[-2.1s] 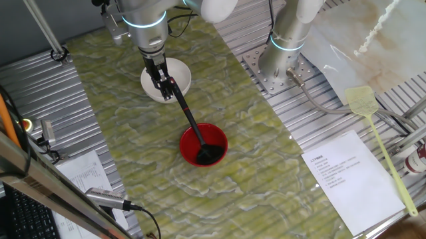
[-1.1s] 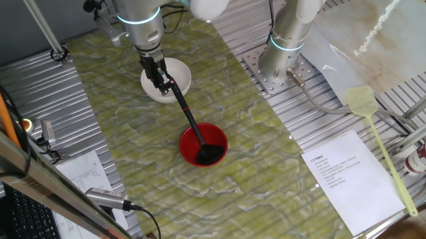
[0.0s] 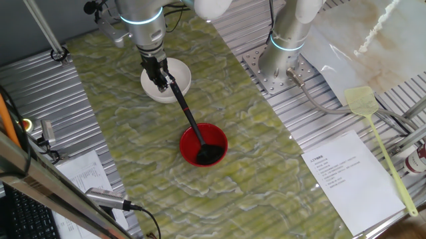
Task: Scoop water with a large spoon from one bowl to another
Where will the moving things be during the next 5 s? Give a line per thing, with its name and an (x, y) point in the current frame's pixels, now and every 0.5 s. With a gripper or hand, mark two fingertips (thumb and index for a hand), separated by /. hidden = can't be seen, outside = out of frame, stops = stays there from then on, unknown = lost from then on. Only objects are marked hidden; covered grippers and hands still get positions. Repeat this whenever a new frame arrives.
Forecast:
gripper: (162, 91)/(162, 91) (163, 92)/(163, 92) (167, 93)/(167, 93) (171, 95)/(171, 95) (174, 99)/(174, 99) (174, 100)/(174, 100) (174, 100)/(174, 100) (175, 100)/(175, 100) (174, 100)/(174, 100) (175, 100)/(174, 100) (188, 98)/(181, 102)

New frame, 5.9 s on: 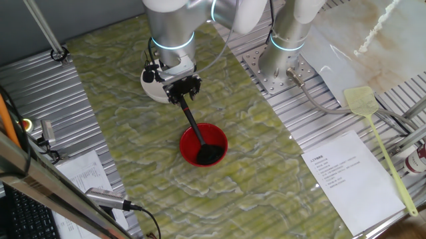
human hand: outside outside outside outside outside outside outside outside (228, 195)/(234, 193) (218, 176)/(226, 174) (214, 165)/(222, 163)
gripper: (189, 101)/(182, 104) (188, 101)/(182, 104) (188, 101)/(182, 104) (192, 108)/(182, 113) (192, 108)/(182, 112) (193, 108)/(183, 113) (193, 109)/(184, 114) (191, 110)/(186, 113) (189, 111)/(183, 115) stops

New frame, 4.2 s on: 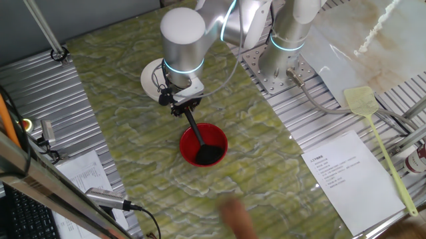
red bowl: (204, 145) (204, 145) (205, 146) (206, 148) (207, 149) (209, 152) (210, 154) (211, 156) (213, 159) stops
human hand: (228, 195)/(234, 193) (212, 164)/(220, 162) (215, 165)/(222, 163) (217, 167)/(224, 164) (220, 168)/(226, 165) (221, 171)/(227, 169) (222, 173)/(229, 171) (223, 174)/(231, 173) (224, 178)/(232, 176) stops
gripper: (190, 112)/(181, 117) (191, 111)/(182, 116) (192, 111)/(183, 116) (191, 109)/(182, 114) (191, 108)/(181, 113) (193, 111)/(183, 115) (192, 113)/(187, 115) (192, 110)/(187, 113) stops

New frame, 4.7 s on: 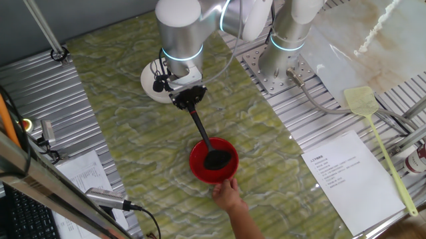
gripper: (192, 108)/(187, 110) (193, 107)/(188, 109) (194, 104)/(188, 106) (195, 102)/(189, 104) (195, 102)/(189, 104) (195, 100)/(189, 102) stops

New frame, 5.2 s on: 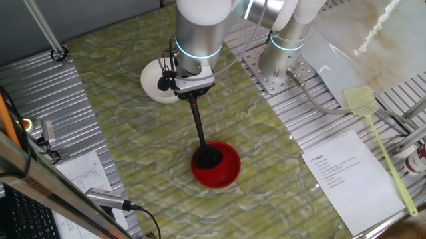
black ladle: (200, 127) (200, 127) (200, 127) (200, 126) (200, 126) (201, 125) (201, 125) (201, 125) (205, 128) (211, 129) (214, 131)
gripper: (194, 98)/(188, 99) (194, 97)/(188, 99) (194, 96)/(188, 97) (195, 95)/(189, 97) (195, 95)/(189, 97) (195, 96)/(189, 98) (195, 95)/(189, 97) (195, 96)/(189, 97) (199, 98)/(193, 100) (207, 102)/(201, 103) (206, 105)/(200, 106)

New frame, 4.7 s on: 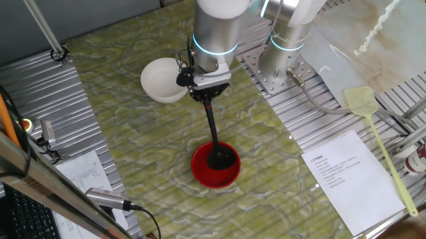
black ladle: (214, 129) (214, 131) (214, 133) (213, 136) (212, 137) (208, 137) (207, 136) (205, 135) (204, 135) (206, 135) (208, 136)
gripper: (208, 100)/(202, 102) (206, 105)/(201, 107) (206, 107)/(200, 109) (205, 110)/(200, 112) (201, 112)/(196, 115) (196, 112)/(191, 115) (193, 113)/(188, 116) (191, 113)/(186, 116) (192, 110)/(187, 112) (196, 109)/(191, 112) (200, 111)/(195, 113)

